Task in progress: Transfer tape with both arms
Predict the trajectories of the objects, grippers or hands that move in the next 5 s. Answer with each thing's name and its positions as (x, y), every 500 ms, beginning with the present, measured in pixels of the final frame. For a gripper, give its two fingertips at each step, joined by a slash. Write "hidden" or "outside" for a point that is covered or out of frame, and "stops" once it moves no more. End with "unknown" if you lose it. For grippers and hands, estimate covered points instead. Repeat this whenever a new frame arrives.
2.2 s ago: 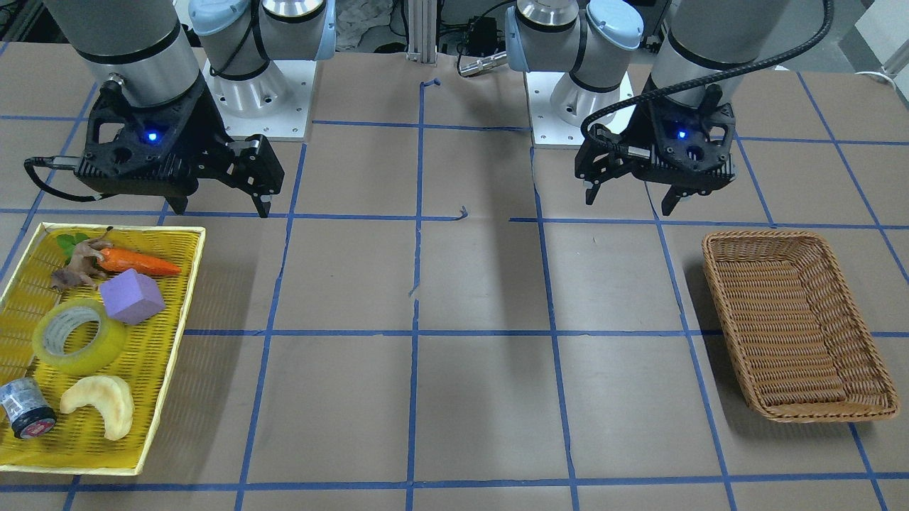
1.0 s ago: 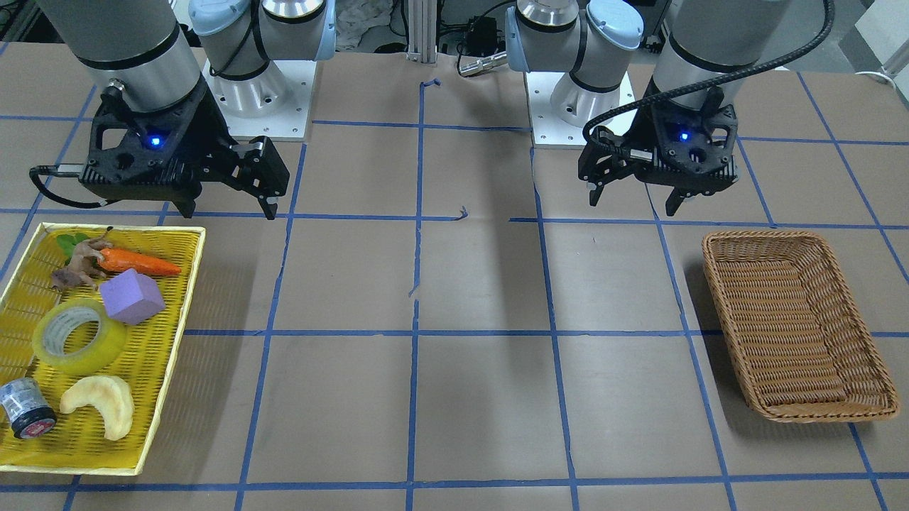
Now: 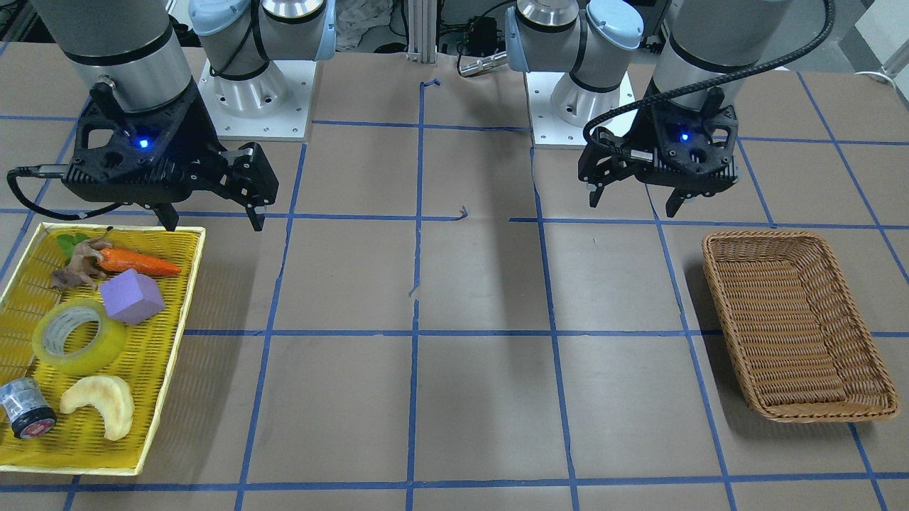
yellow tape roll: (78, 336) (78, 336) (78, 336) (78, 336) (78, 336) (78, 336) (76, 335) (73, 333) (70, 331) (151, 348) (234, 365)
robot's right gripper: (256, 225)/(178, 225) (231, 227)/(152, 225) (226, 226)/(148, 224) (215, 229)/(136, 228) (139, 244)/(58, 256) (51, 287)/outside (58, 321)/outside (70, 335)/(32, 352) (44, 341)/(30, 347) outside (88, 375)/(70, 379)

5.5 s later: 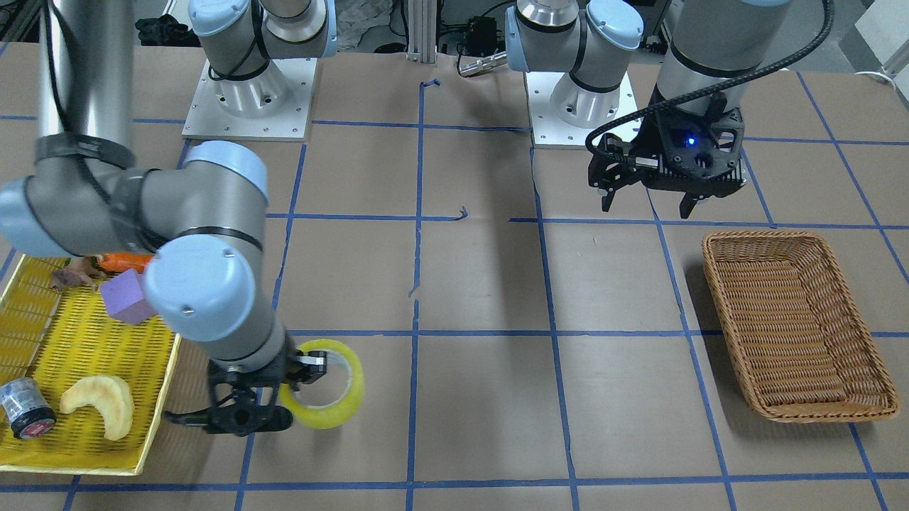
yellow tape roll: (322, 383) (403, 368) (413, 372) (414, 378) stops
robot's left gripper: (679, 213)/(608, 208) (678, 217)/(607, 212) (678, 218)/(607, 213) (675, 222)/(605, 216) (672, 223)/(602, 218) (671, 223)/(601, 218) (661, 252)/(595, 254) (603, 335)/(544, 335) (528, 363)/(470, 358) (485, 367)/(431, 365) (472, 370)/(425, 373)
robot's right gripper: (290, 382)/(275, 383) (384, 364)/(371, 364) (393, 378)/(380, 379) (400, 378)/(373, 378) (406, 375)/(348, 375) (321, 319)/(250, 319) (257, 231)/(180, 232) (256, 206)/(179, 207) (259, 204)/(184, 207) (264, 204)/(190, 207) (265, 204)/(191, 208)

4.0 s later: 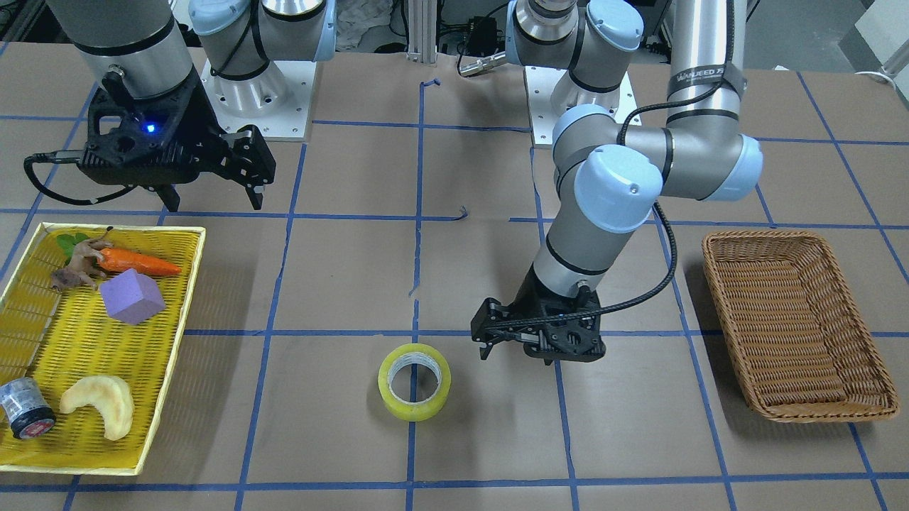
yellow tape roll: (415, 382) (415, 382) (415, 382) (415, 375) (466, 359) (594, 337) (722, 315) (800, 304) (792, 311) (782, 316) (781, 317)
robot's left gripper: (527, 363)/(469, 358) (485, 367)/(431, 365) (472, 370)/(425, 373) (452, 373)/(435, 373) (480, 375)/(467, 374) (645, 367)/(630, 366) (820, 324)/(806, 323) (834, 308)/(823, 306) (823, 316)/(811, 315) (846, 311)/(807, 306) (865, 274)/(811, 280)

